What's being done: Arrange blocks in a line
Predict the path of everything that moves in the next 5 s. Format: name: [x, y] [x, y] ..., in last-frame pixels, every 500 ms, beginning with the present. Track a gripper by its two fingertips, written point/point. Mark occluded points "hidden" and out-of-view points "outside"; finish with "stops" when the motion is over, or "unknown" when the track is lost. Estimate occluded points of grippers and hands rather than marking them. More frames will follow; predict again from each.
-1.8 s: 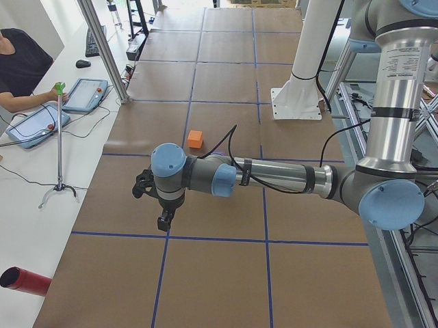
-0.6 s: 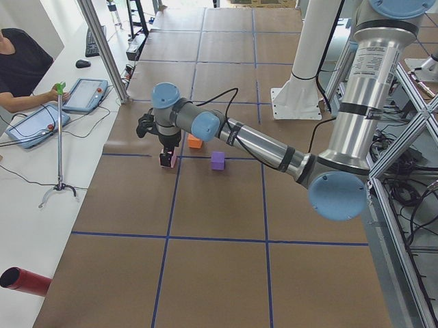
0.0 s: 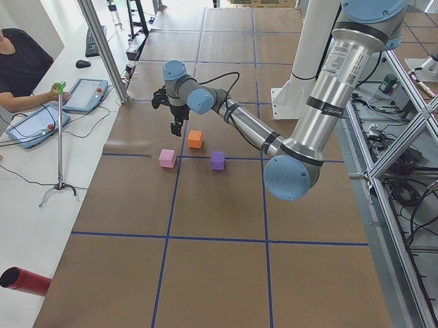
orange block: [195, 139] [195, 139] [195, 139] [195, 139] [195, 139] [195, 139] [195, 139] [194, 138] [191, 140] [189, 142] [188, 146]
black robot gripper: [176, 135]/[179, 132] [183, 137]/[186, 133] [190, 140]/[192, 134] [192, 141]/[194, 136] [192, 143]/[194, 137] [191, 144]/[194, 138] [191, 145]/[194, 139] [190, 142]/[193, 137] [188, 144]/[190, 138] [185, 146]/[188, 140] [183, 151]/[187, 145]

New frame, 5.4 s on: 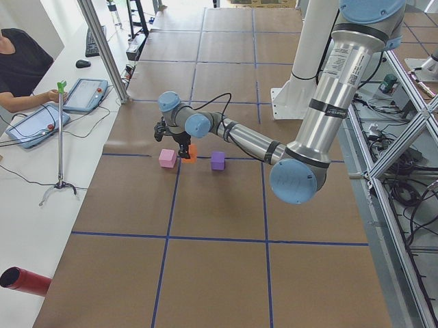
orange block: [189, 154] [191, 157] [193, 159] stops
black robot gripper: [185, 159]/[188, 152] [187, 161]/[190, 155] [188, 164]/[191, 158] [189, 165]/[192, 159] [190, 165]/[193, 159] [191, 165]/[194, 159] [188, 163]/[191, 156] [186, 160]/[189, 153] [180, 175]/[184, 169] [174, 200]/[178, 196] [168, 226]/[173, 221]

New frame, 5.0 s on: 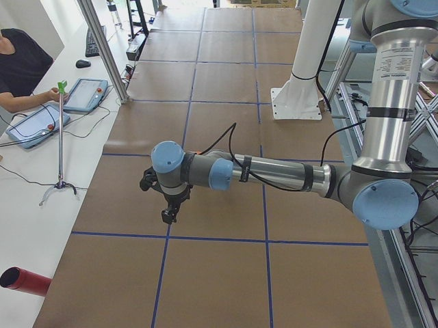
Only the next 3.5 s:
black robot gripper: [168, 223]/[173, 219] [171, 246]/[177, 240] [173, 254]/[179, 248] stops

